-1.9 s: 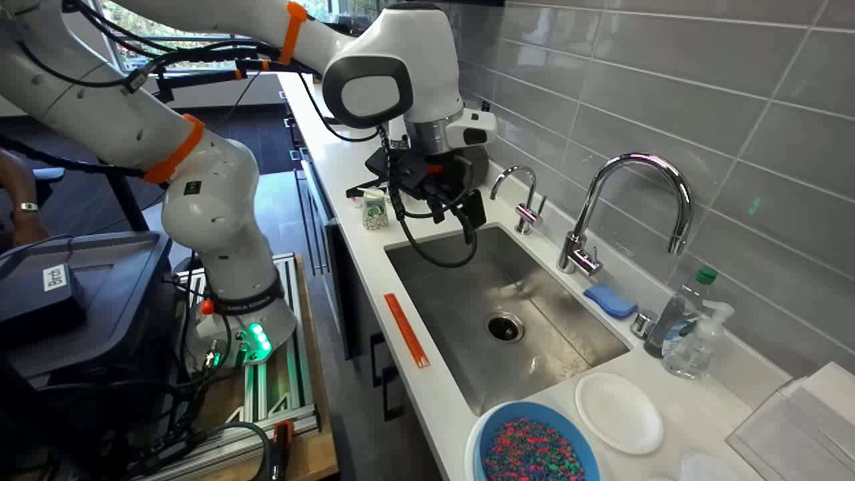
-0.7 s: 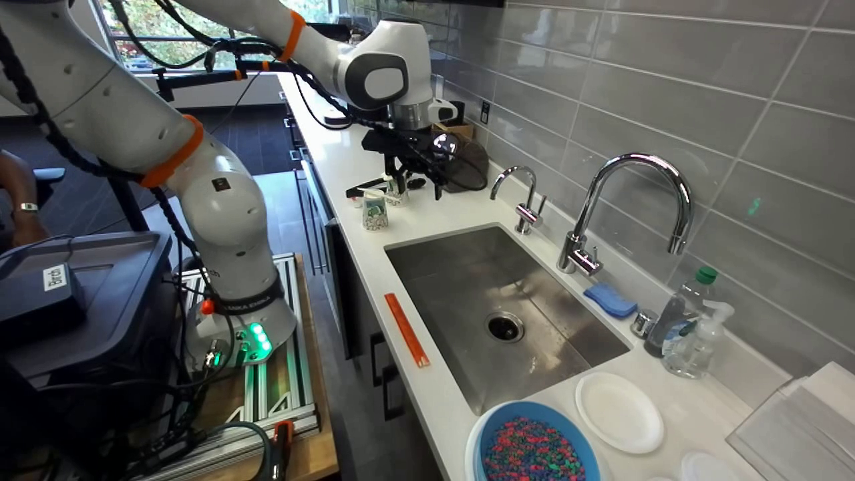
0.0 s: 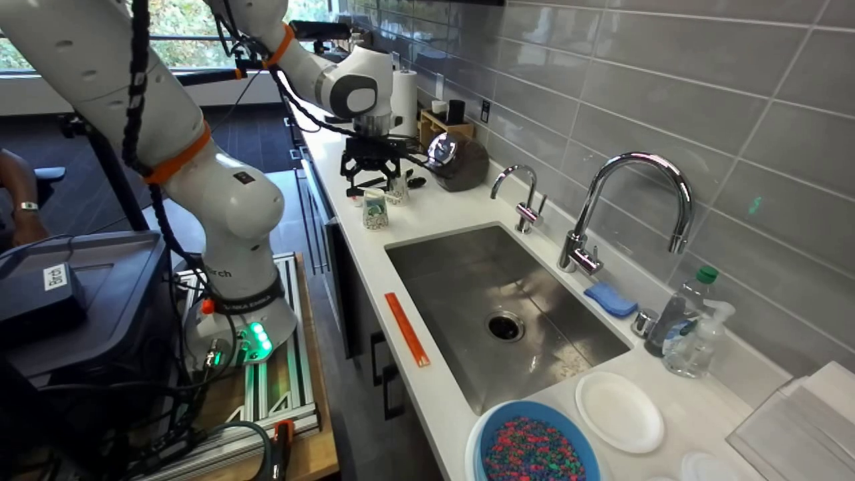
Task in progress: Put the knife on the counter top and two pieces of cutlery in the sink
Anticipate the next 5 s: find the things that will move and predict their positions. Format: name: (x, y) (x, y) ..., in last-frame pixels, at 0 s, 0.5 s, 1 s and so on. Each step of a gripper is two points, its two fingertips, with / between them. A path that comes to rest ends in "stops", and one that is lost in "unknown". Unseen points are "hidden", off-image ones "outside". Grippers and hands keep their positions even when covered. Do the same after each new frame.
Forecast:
gripper: (387, 190)/(355, 190) (362, 185)/(332, 187) (355, 181)/(326, 184) (361, 175)/(332, 180) (363, 168)/(336, 177) (372, 170)/(347, 181) (372, 170)/(346, 179) (376, 174)/(350, 184) (384, 179)/(360, 191) stops

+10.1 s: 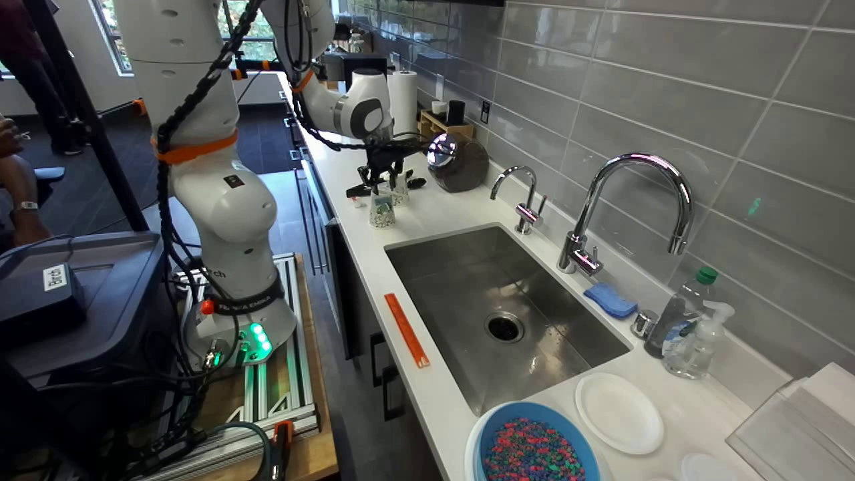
white plastic knife: (382, 190) (386, 190) (386, 190) (393, 188) (403, 191) (413, 199) (413, 206) (413, 212) stops
gripper: (392, 186)/(377, 193) (388, 188)/(384, 190) (388, 187)/(384, 189) (390, 185)/(386, 187) (408, 187)/(404, 188) (415, 195)/(412, 197) (416, 205)/(412, 206) (416, 208)/(410, 211) (423, 205)/(404, 212) (429, 191)/(406, 199) (427, 170)/(399, 173)

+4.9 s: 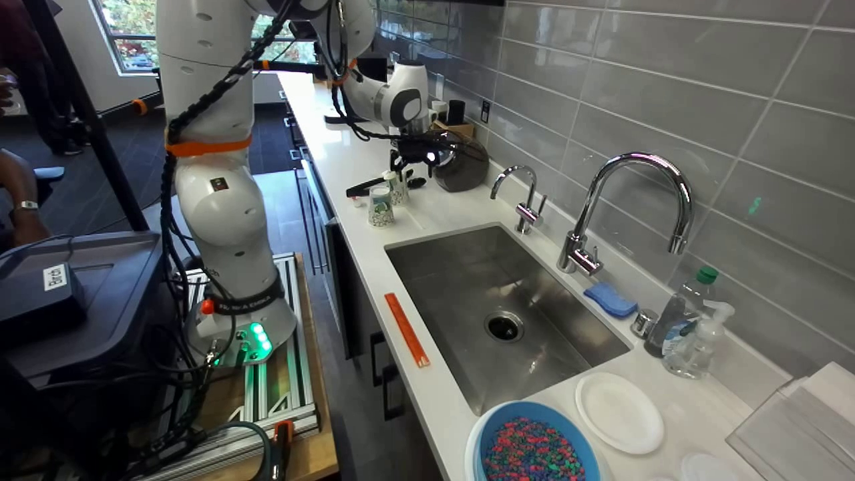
gripper: (428, 176)/(402, 180) (418, 158)/(390, 159) (420, 161)/(392, 160) (423, 161)/(398, 158) (420, 157)/(397, 153) (417, 161)/(396, 156) (414, 166)/(394, 161) (413, 170)/(394, 165) (412, 172)/(394, 167) (410, 172)/(394, 168) (405, 172)/(401, 170)

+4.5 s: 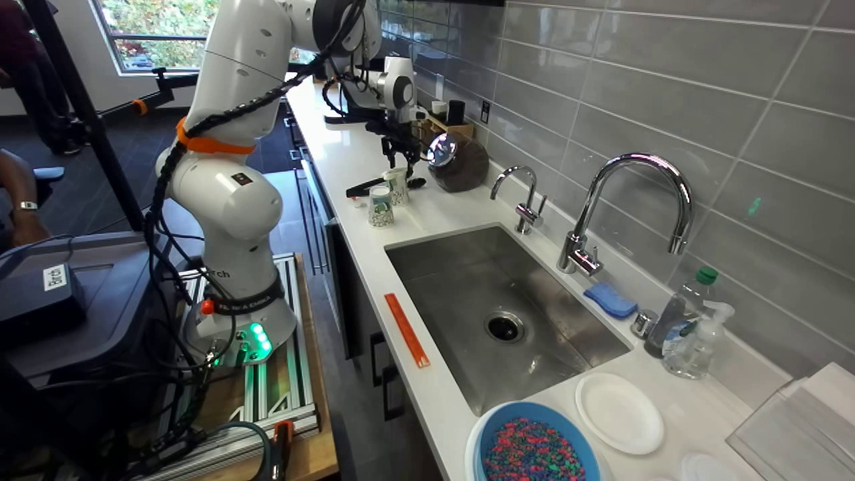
cream plastic spoon: (397, 174) (397, 174) (398, 174) (399, 173) (401, 169) (403, 171) (405, 182) (407, 194) (413, 208) (423, 225) (426, 243)
cream plastic fork: (394, 172) (395, 172) (396, 172) (397, 172) (399, 168) (401, 169) (403, 181) (405, 192) (411, 207) (420, 223) (423, 242)
gripper: (410, 172)/(394, 168) (405, 172)/(400, 170) (404, 171)/(401, 171) (406, 171)/(403, 170) (408, 169)/(405, 168) (411, 158)/(408, 158) (415, 153)/(413, 152) (413, 176)/(411, 176) (421, 213)/(420, 212) (428, 226)/(426, 225) (433, 241)/(431, 239)

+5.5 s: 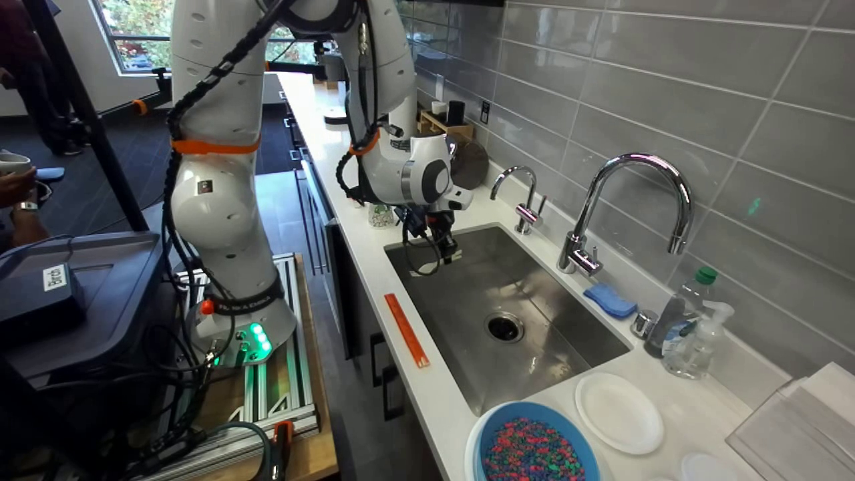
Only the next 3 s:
cream plastic spoon: (440, 265) (445, 280) (448, 291) (448, 301) stops
cream plastic fork: (437, 263) (442, 279) (443, 288) (441, 297) stops
gripper: (447, 262)/(446, 260) (450, 277)/(448, 274) (451, 285)/(449, 283) (453, 290)/(448, 284) (460, 291)/(445, 277) (467, 273)/(451, 259) (451, 245)/(435, 234)

